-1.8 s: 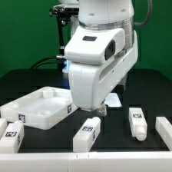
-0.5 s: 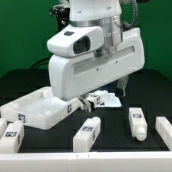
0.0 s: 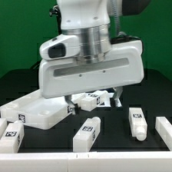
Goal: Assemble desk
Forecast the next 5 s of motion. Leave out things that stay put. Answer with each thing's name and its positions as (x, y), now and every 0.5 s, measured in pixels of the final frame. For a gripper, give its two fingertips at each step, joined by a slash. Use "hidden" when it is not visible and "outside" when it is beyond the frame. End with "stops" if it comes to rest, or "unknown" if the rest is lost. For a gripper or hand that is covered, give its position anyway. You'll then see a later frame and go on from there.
white desk leg: (87, 134) (87, 134) (85, 134) (86, 124) (103, 102) (116, 86) (123, 85) (126, 88) (127, 92) (126, 98) (126, 101)
gripper: (76, 113)/(108, 108) (72, 118)/(102, 116) (71, 135)/(96, 134) (79, 130)/(92, 130) (100, 99)/(112, 98) (105, 90)/(117, 88) (115, 85)/(126, 84) (121, 90)/(131, 89) (121, 92)/(131, 92) (120, 101)/(130, 101) (115, 96)/(134, 95)

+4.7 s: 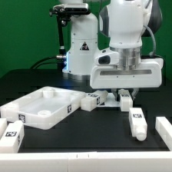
white desk leg: (138, 123) (138, 123) (138, 123) (138, 123) (137, 123) (139, 121) (155, 96) (155, 95) (149, 96) (149, 102) (149, 103)
gripper: (120, 101)/(130, 101) (113, 92)/(136, 91) (122, 105)/(149, 102) (124, 112)/(150, 109) (126, 119)/(144, 118) (132, 115)/(144, 115) (149, 93)/(160, 92) (147, 93)/(157, 92) (142, 92)/(152, 91) (143, 100)/(152, 100) (139, 98)/(159, 97)

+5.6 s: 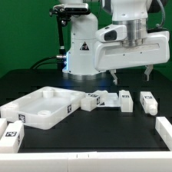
white desk top: (45, 107) (45, 107) (45, 107) (45, 107) (45, 107) (45, 107) (45, 107) (45, 107) (47, 104) (45, 98) (49, 90)
gripper: (121, 83)/(144, 80) (105, 86)/(128, 83) (90, 84)/(114, 80) (67, 93)/(87, 85) (65, 95)/(83, 87) (26, 101)/(43, 93) (22, 106)/(39, 97) (15, 119)/(33, 109) (19, 116)/(27, 112) (14, 112)/(15, 111) (13, 93)/(15, 92)

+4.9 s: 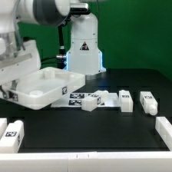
white desk top: (41, 87) (82, 104) (90, 115) (99, 126) (111, 137) (120, 141) stops
gripper: (9, 97)/(11, 97) (38, 104)/(40, 104) (37, 107)/(40, 106) (48, 124)/(50, 124) (54, 128)/(56, 128) (65, 136)/(68, 136) (59, 136)/(73, 137) (76, 115)/(107, 115) (97, 104)/(127, 104) (119, 88)/(146, 89) (116, 86)/(142, 86)

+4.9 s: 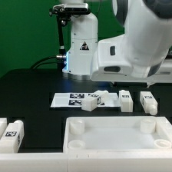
white desk leg: (126, 101) (126, 101) (126, 101) (126, 100) (123, 99) (122, 93) (126, 88) (139, 81) (147, 87) (153, 90) (163, 96)
gripper: (118, 86)/(144, 86) (116, 89)/(142, 90) (114, 94)/(139, 95) (113, 99)/(136, 101) (113, 101)/(132, 103) (117, 92)/(127, 93) (120, 87)/(131, 88) (133, 75)/(147, 74) (143, 74)/(158, 73) (144, 76)/(159, 75) (155, 81)/(170, 80)

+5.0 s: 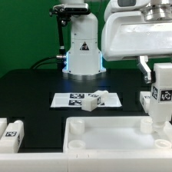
white desk leg: (163, 96) (165, 108) (166, 116) (167, 119) (166, 119) (165, 119) (166, 119) (165, 119) (164, 119) (164, 119) (167, 119)
gripper: (155, 81)/(170, 80) (157, 93)/(170, 92) (160, 101)/outside (159, 105)/outside (150, 103)/outside (151, 106)/outside (158, 105)/outside (157, 106)/outside (157, 106)/outside (157, 106)/outside (160, 104)/(170, 108)

